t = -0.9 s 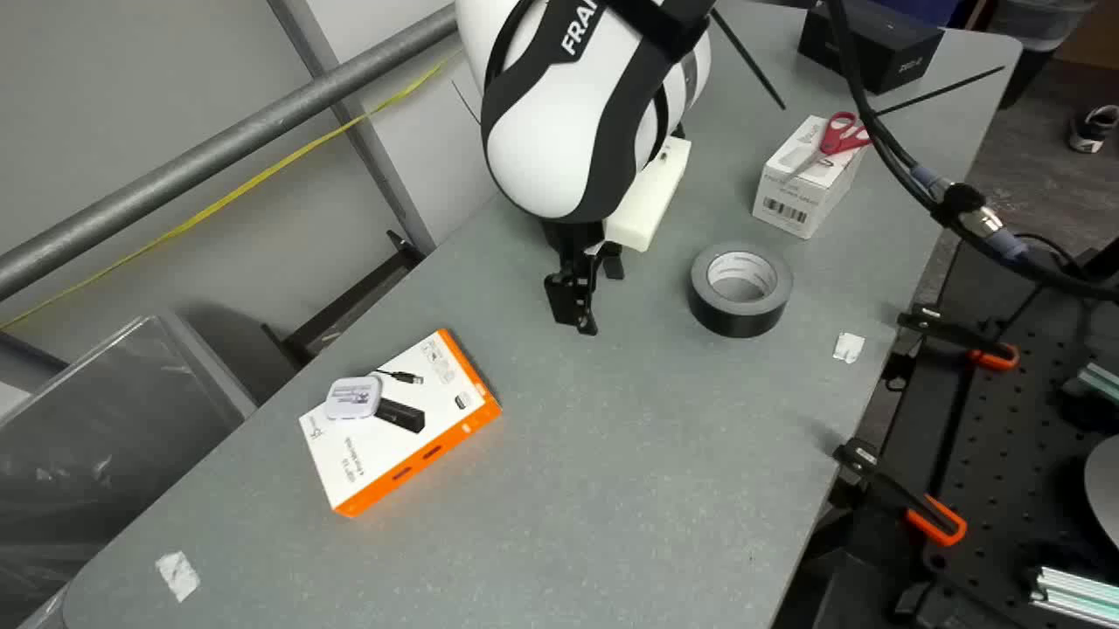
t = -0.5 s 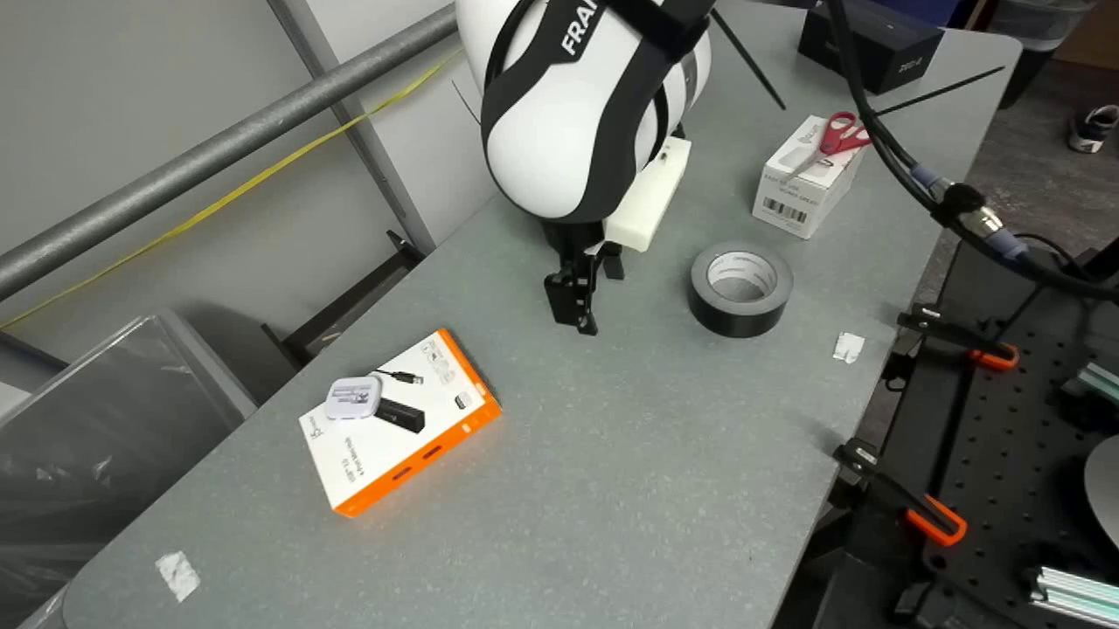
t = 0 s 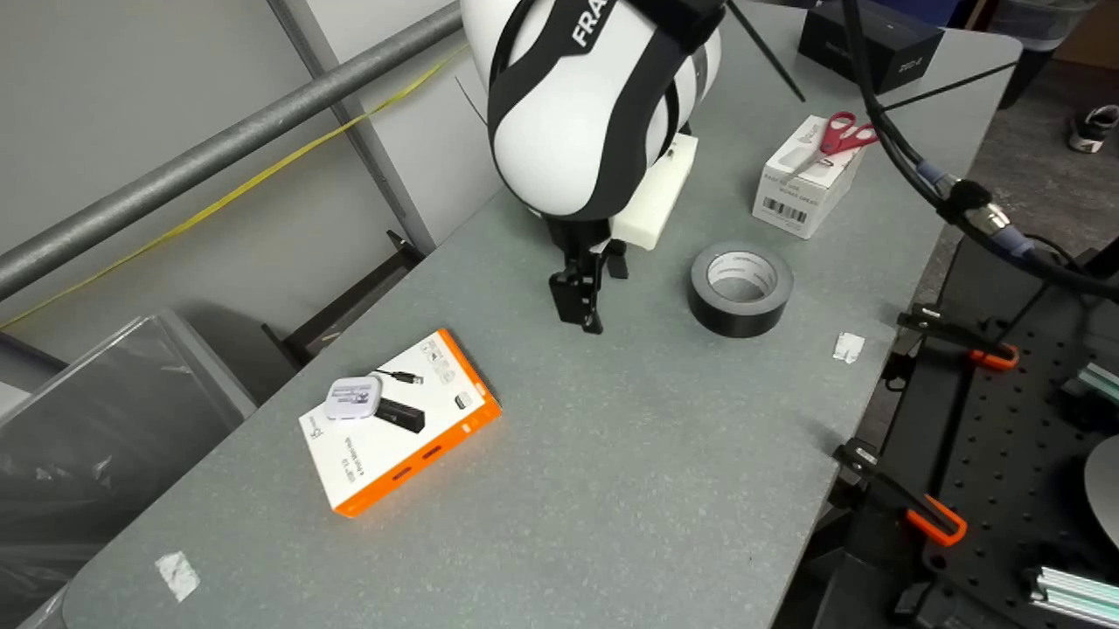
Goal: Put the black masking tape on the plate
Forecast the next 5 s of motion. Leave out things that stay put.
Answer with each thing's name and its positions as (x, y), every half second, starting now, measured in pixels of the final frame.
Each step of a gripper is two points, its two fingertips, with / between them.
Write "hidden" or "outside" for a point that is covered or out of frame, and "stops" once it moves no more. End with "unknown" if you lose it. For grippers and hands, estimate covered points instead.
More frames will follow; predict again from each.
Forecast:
black tape roll: (740, 290) (740, 290) (740, 290) (740, 290) (740, 290) (741, 291) (723, 226) (702, 162) (677, 151) (625, 112) (604, 137)
black robot gripper: (593, 328)/(619, 274) (686, 323)/(703, 269) (745, 321)/(757, 266) (739, 327)/(751, 273) (729, 332)/(745, 280) (716, 328)/(740, 275) (693, 259)/(727, 214) (671, 191)/(714, 155) (647, 176)/(695, 144) (593, 129)/(648, 103) (570, 154)/(630, 128)

